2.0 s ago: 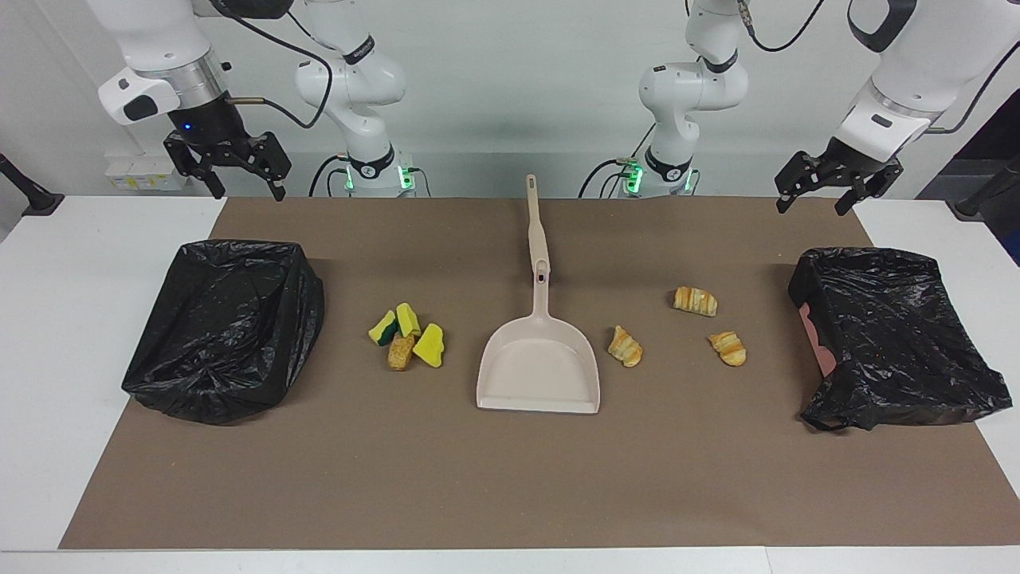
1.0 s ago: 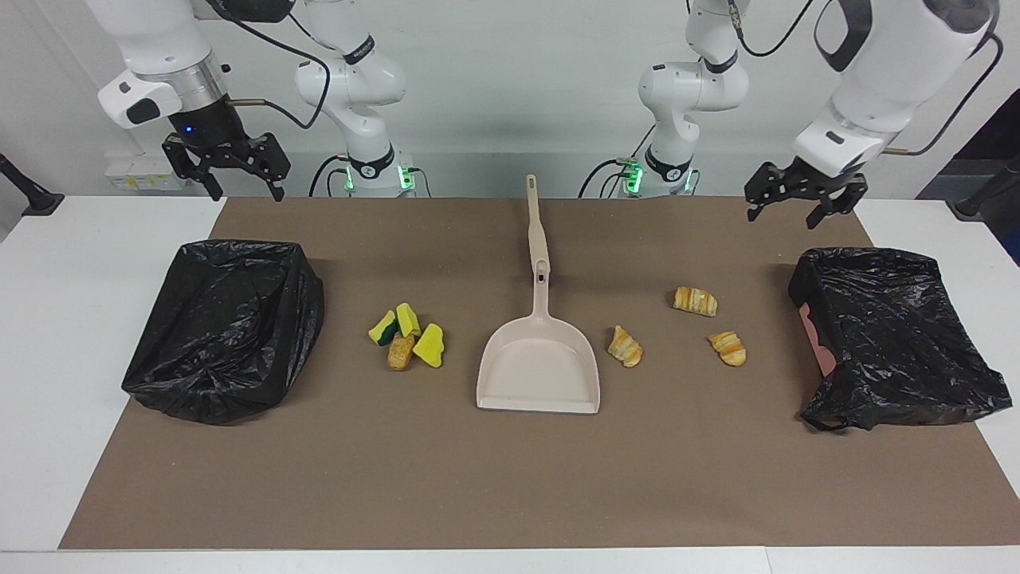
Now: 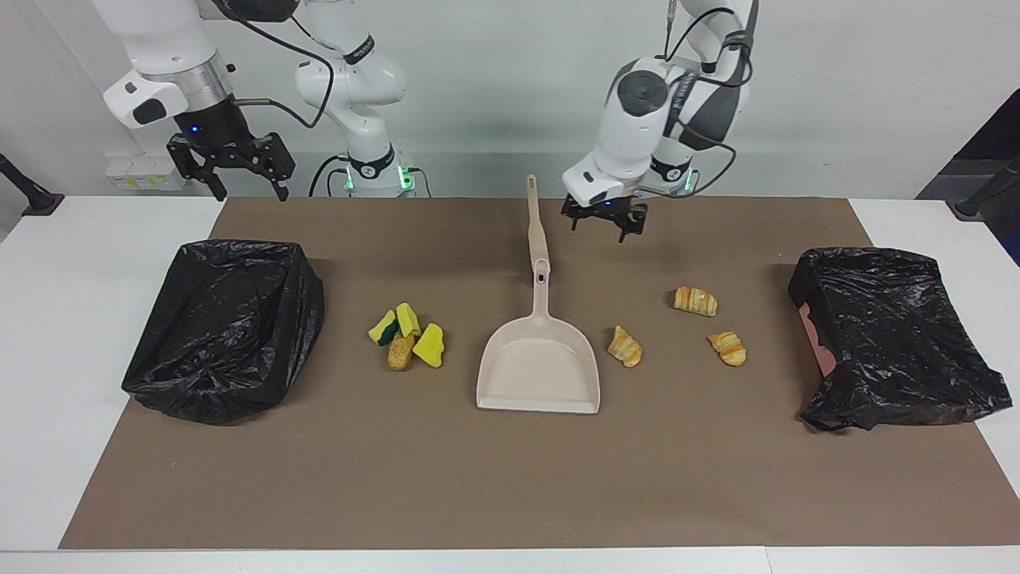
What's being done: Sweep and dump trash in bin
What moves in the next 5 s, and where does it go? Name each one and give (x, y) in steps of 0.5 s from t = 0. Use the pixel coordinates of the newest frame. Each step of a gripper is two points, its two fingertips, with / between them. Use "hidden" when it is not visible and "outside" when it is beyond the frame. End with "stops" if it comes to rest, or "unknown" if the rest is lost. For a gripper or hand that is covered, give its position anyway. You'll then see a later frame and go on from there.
beige hand brush: (537, 233) (537, 233) (537, 233) (537, 233) (531, 233) (547, 238) (592, 250) (657, 269) (722, 287) (755, 299) (698, 304)
striped pastry roll: (695, 300) (695, 300) (695, 300) (695, 300) (695, 300) (695, 300) (695, 300) (695, 300) (695, 300) (691, 300) (666, 298)
striped croissant: (728, 348) (728, 348) (728, 348) (728, 348) (728, 348) (728, 348) (728, 348) (728, 348) (728, 348) (723, 348) (686, 352)
robot's left gripper: (578, 230)/(621, 241) (529, 221)/(568, 228) (516, 212)/(552, 217) (517, 210)/(544, 213) (521, 210)/(531, 210) (543, 212)/(553, 211) (595, 238)/(606, 236) (654, 265)/(665, 263) (719, 275)/(730, 272) (732, 267)/(742, 265) (680, 273)/(691, 271)
robot's right gripper: (225, 198)/(282, 198) (225, 198)/(282, 198) (225, 198)/(282, 198) (225, 198)/(282, 198) (225, 198)/(282, 198) (225, 198)/(282, 198) (225, 196)/(283, 197) (284, 204)/(340, 204) (410, 243)/(460, 246) (492, 271)/(537, 275) (511, 280)/(552, 282)

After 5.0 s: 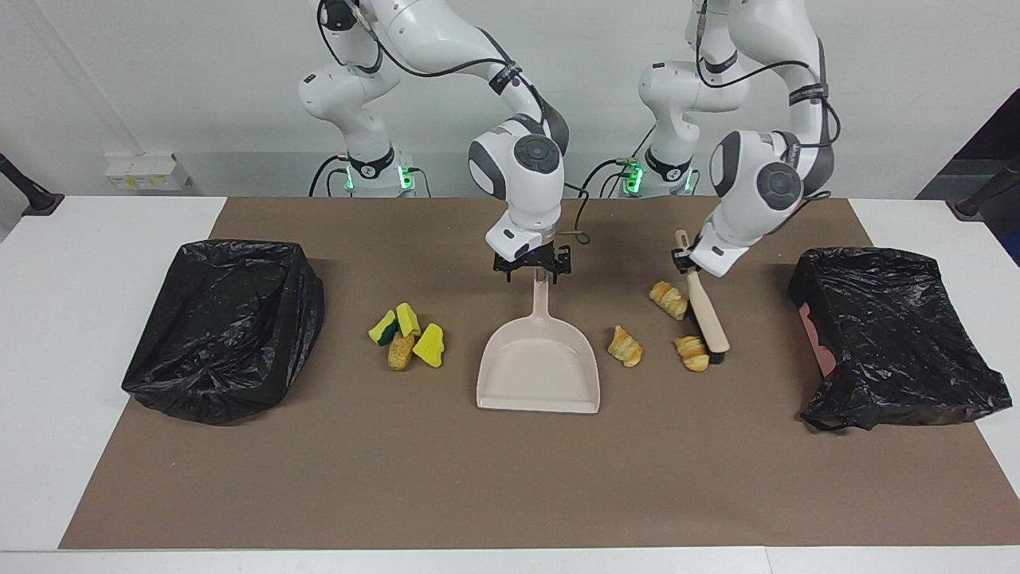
beige dustpan: (539, 357) (540, 356) (539, 360) (535, 363) (533, 364) (532, 364) (540, 364) (534, 361) (513, 328) (518, 320) (522, 312)
beige hand brush: (703, 305) (647, 299) (663, 303) (678, 290) (649, 253) (633, 262) (646, 292) (657, 300) (669, 314) (645, 308) (620, 301)
striped croissant: (625, 346) (600, 341) (593, 340) (592, 340) (591, 340) (591, 340) (591, 340) (591, 340) (591, 339) (578, 336) (566, 332)
striped pastry roll: (669, 300) (628, 284) (628, 282) (628, 282) (628, 282) (619, 290) (617, 305) (617, 306) (616, 306) (603, 300) (590, 295)
striped croissant: (692, 352) (626, 346) (620, 344) (620, 344) (620, 344) (620, 344) (620, 344) (620, 344) (619, 344) (606, 342) (593, 339)
robot's left gripper: (685, 273)/(695, 271) (632, 264)/(643, 265) (646, 267)/(657, 267) (652, 244)/(662, 241) (611, 226)/(619, 220) (599, 244)/(606, 238) (609, 268)/(617, 263) (624, 271)/(634, 266) (651, 277)/(662, 276) (637, 272)/(648, 272) (621, 272)/(631, 273)
robot's right gripper: (511, 280)/(552, 282) (523, 283)/(545, 284) (517, 288)/(529, 287) (501, 282)/(505, 281) (490, 288)/(517, 279) (485, 298)/(521, 285) (498, 297)/(512, 292) (480, 301)/(493, 293) (435, 292)/(443, 280) (447, 286)/(451, 273) (455, 286)/(459, 274)

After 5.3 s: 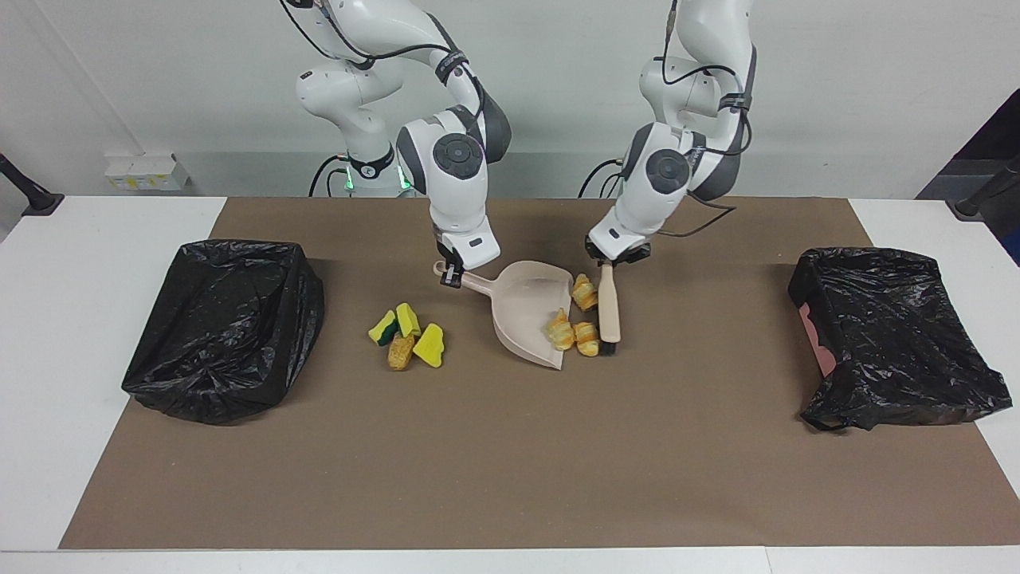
beige dustpan: (524, 308) (524, 308) (524, 308) (524, 308) (524, 308) (523, 309) (481, 308) (430, 307) (371, 304) (223, 277) (176, 277)
beige hand brush: (607, 298) (559, 283) (580, 289) (594, 293) (605, 282) (569, 280) (563, 269) (565, 257) (566, 245) (551, 242) (548, 241)
striped croissant: (559, 330) (513, 308) (510, 306) (510, 306) (510, 306) (510, 309) (468, 308) (416, 306) (356, 302) (210, 272) (167, 273)
striped pastry roll: (583, 292) (561, 281) (561, 285) (570, 287) (574, 292) (541, 288) (496, 287) (450, 286) (396, 283) (257, 258) (213, 259)
striped croissant: (586, 338) (539, 319) (537, 317) (537, 317) (537, 317) (536, 321) (494, 323) (442, 323) (382, 321) (234, 295) (195, 295)
robot's left gripper: (596, 265)/(607, 266) (553, 245)/(564, 248) (581, 256)/(592, 258) (598, 252)/(609, 253) (566, 246)/(576, 248) (551, 245)/(561, 247) (576, 237)/(586, 238) (576, 224)/(587, 223) (546, 214)/(556, 213) (535, 214)/(545, 213) (527, 218)/(560, 217)
robot's right gripper: (455, 286)/(460, 274) (455, 286)/(460, 274) (455, 286)/(460, 274) (455, 286)/(460, 274) (454, 288)/(458, 275) (453, 288)/(458, 276) (449, 289)/(453, 277) (397, 299)/(405, 286) (262, 255)/(274, 242) (128, 219)/(143, 207) (67, 223)/(83, 211)

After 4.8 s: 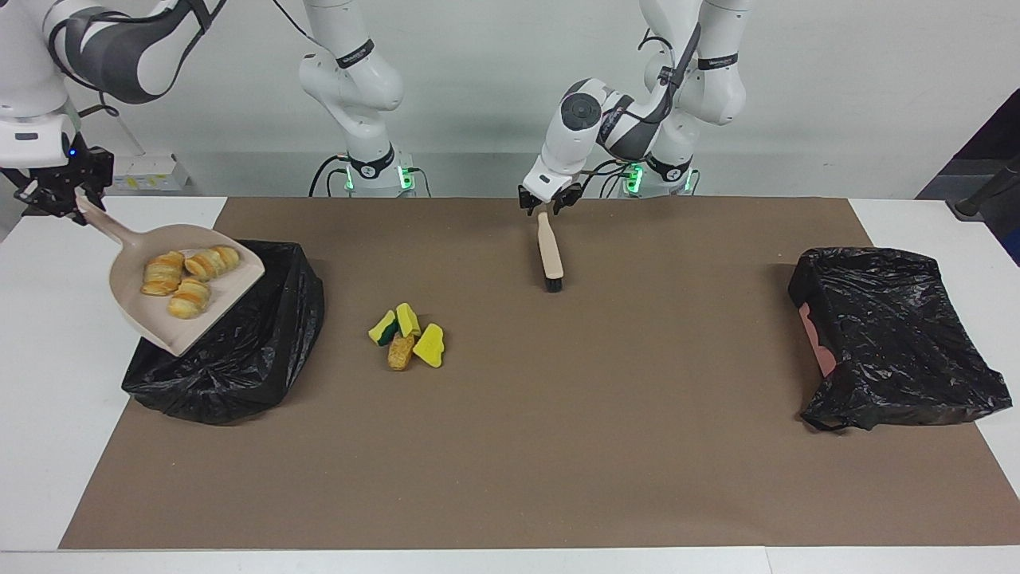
beige dustpan: (177, 281) (174, 272) (157, 269) (145, 261) (161, 245) (205, 234) (245, 248) (372, 291) (443, 325) (524, 376) (552, 397)
striped croissant: (163, 273) (175, 273) (205, 277) (208, 284) (205, 290) (188, 309) stops
striped croissant: (188, 298) (207, 289) (251, 291) stops
robot's left gripper: (528, 214)/(550, 213) (548, 239)/(584, 239) (604, 274)/(644, 278) (705, 295)/(751, 297) (755, 285)/(803, 285) (785, 267)/(834, 267) (790, 237)/(841, 237) (786, 228)/(837, 228) (781, 218)/(833, 219) stops
robot's right gripper: (81, 221)/(97, 210) (65, 232)/(74, 219) (50, 242)/(53, 227) (38, 240)/(36, 224) (77, 215)/(74, 197) (123, 192)/(126, 176) (195, 211)/(205, 198) (292, 219)/(306, 210) (400, 249)/(417, 244) (506, 299)/(523, 297) (543, 322)/(559, 321)

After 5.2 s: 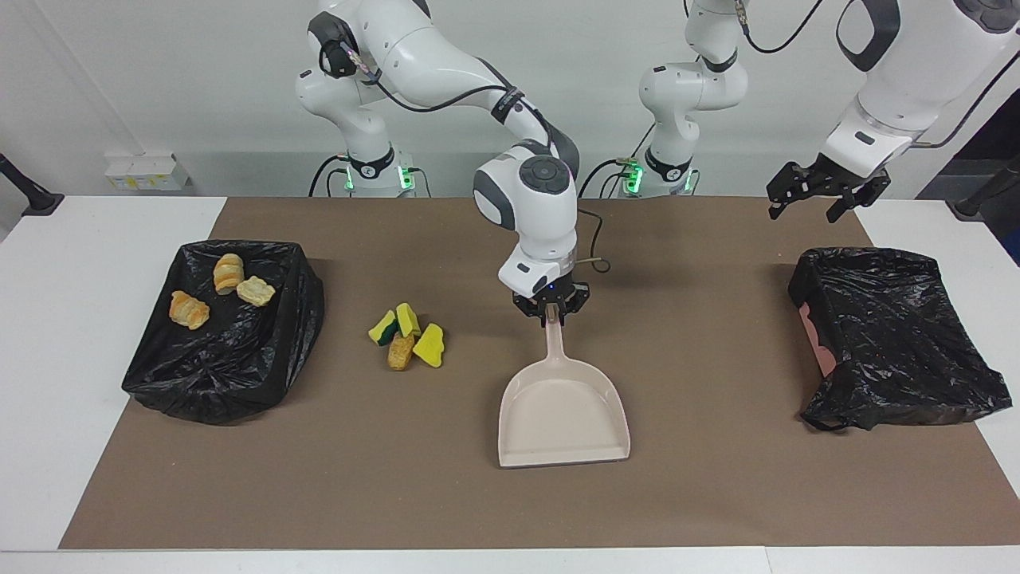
beige dustpan: (563, 405) (561, 405) (561, 405) (561, 405) (561, 405) (560, 404) (569, 403) (590, 415) (609, 419) (619, 388) (602, 353)
beige hand brush: hidden hidden (547, 241) (547, 241) (547, 241) (547, 241) (549, 241) (536, 242) (506, 247) (430, 265) (384, 287)
robot's left gripper: (773, 217)/(826, 220) (763, 224)/(816, 228) (713, 261)/(764, 269) (638, 307)/(685, 318) (559, 318)/(604, 321) (545, 334)/(583, 333) (551, 339)/(566, 338) (565, 346)/(581, 346) (625, 348)/(641, 354) (666, 321)/(680, 333) (672, 311)/(677, 326)
robot's right gripper: (544, 326)/(560, 325) (545, 317)/(578, 313) (524, 262)/(569, 255) (524, 214)/(563, 206) (524, 217)/(560, 208) (524, 212)/(557, 204) (534, 213)/(545, 210) (533, 217)/(543, 214) (491, 211)/(502, 209) (414, 230)/(427, 230) (325, 251)/(338, 252)

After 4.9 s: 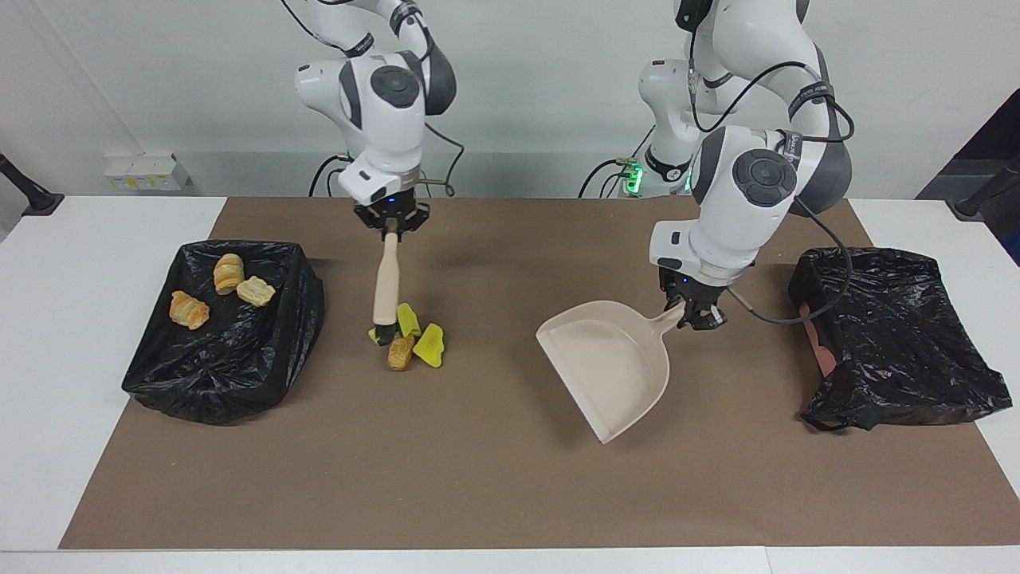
beige dustpan: (612, 360) (569, 330) (539, 312) (529, 311) (527, 311) (540, 327) (591, 332) (663, 317) (769, 298) (858, 297) (934, 302)
beige hand brush: (387, 282) (375, 302) (401, 314) (457, 307) (487, 295) (485, 281) (484, 253) (506, 239) (520, 252) stops
yellow-green sponge piece: (384, 328) (389, 327) (425, 322) (477, 310) (509, 303) (533, 314) (580, 321) (653, 308) (761, 290) (844, 287) (905, 294)
yellow-green sponge piece: (406, 319) (408, 319) (439, 307) (483, 291) (512, 284) (535, 294) (581, 299) (653, 284) (759, 266) (839, 264) (902, 272)
yellow sponge wedge: (429, 344) (429, 344) (455, 340) (501, 330) (537, 316) (558, 329) (609, 336) (683, 323) (791, 304) (880, 298) (948, 303)
brown bread roll: (400, 352) (400, 352) (428, 349) (482, 345) (523, 337) (547, 351) (598, 360) (671, 349) (780, 328) (864, 325) (908, 333)
robot's left gripper: (672, 310)/(678, 325) (638, 305)/(641, 318) (596, 290)/(599, 303) (580, 283)/(584, 295) (578, 294)/(582, 306) (618, 315)/(623, 327) (683, 314)/(689, 328) (762, 292)/(768, 308) (844, 285)/(850, 300) (941, 268)/(952, 282) outside
robot's right gripper: (340, 248)/(354, 249) (334, 263)/(347, 263) (388, 276)/(400, 275) (448, 269)/(459, 267) (482, 256)/(493, 254) (463, 231)/(476, 229) (479, 199)/(491, 199) (501, 209)/(512, 209) (511, 223)/(522, 223) (507, 221)/(530, 221) (493, 238)/(534, 238)

